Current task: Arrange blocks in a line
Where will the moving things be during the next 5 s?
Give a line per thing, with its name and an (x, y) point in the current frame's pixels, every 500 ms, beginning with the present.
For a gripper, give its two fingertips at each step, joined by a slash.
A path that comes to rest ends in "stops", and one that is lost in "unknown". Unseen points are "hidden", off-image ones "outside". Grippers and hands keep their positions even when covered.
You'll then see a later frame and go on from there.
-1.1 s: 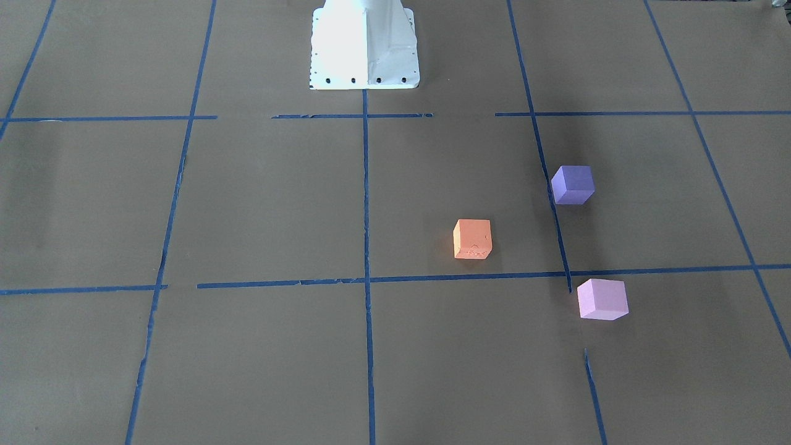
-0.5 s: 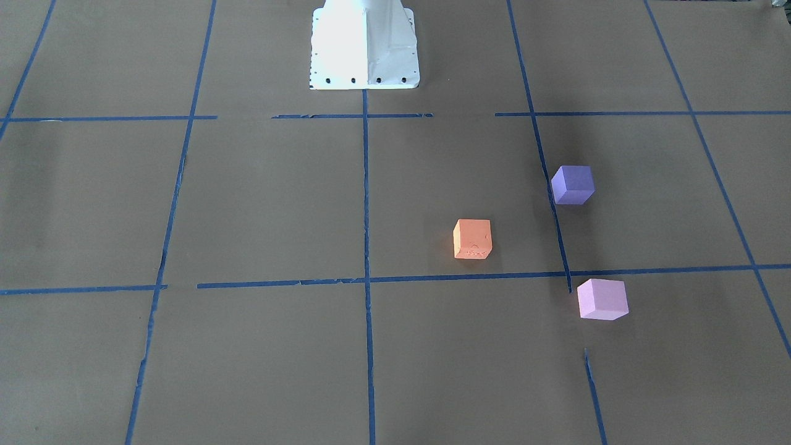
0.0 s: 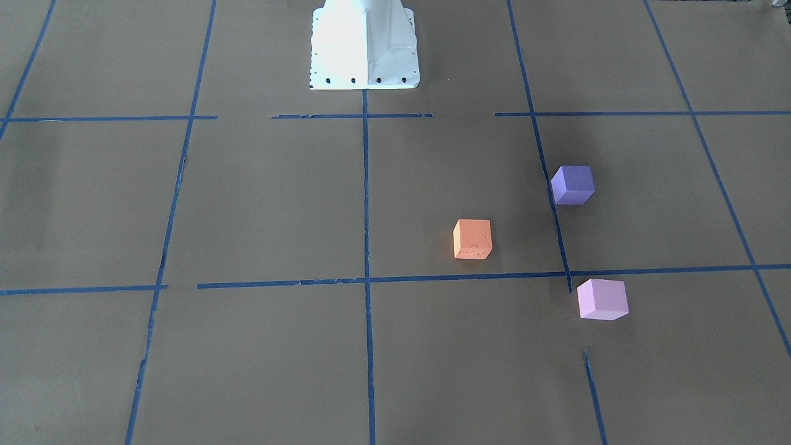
orange block: (472, 239) (472, 239) (472, 239) (472, 239) (473, 239) (474, 240) (500, 241) (544, 242) (587, 243) stops
black robot gripper: outside outside outside (480, 234)/(522, 234) (471, 236)/(509, 236) (462, 238)/(497, 238) (484, 239)/(517, 239) (528, 241)/(562, 240) (572, 242)/(606, 241) (576, 238)/(614, 237) (573, 234)/(617, 234)

